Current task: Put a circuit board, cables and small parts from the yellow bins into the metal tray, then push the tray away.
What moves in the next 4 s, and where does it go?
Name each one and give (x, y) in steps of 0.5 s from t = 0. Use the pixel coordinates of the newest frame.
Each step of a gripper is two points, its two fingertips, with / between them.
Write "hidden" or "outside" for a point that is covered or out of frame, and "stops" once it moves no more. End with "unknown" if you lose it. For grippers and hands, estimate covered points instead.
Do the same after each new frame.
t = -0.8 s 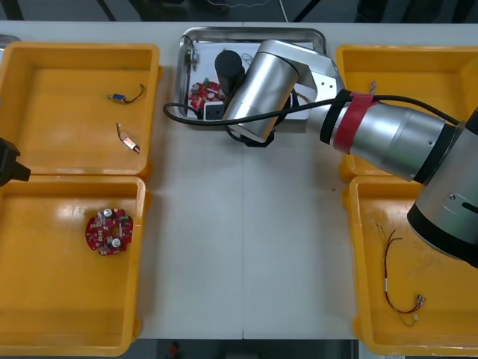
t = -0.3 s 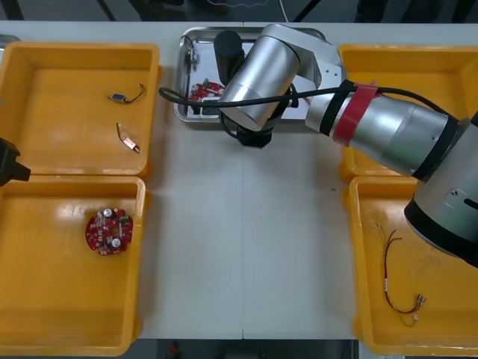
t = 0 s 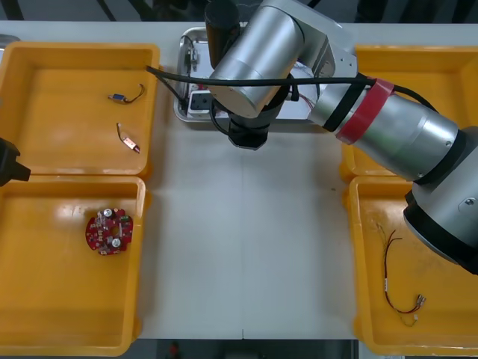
robot's right gripper: (245, 141)/(249, 117) (262, 156)/(276, 134) (279, 139)/(303, 128) (350, 166)/(377, 163) (419, 172)/(449, 173) (459, 201)/outside stops

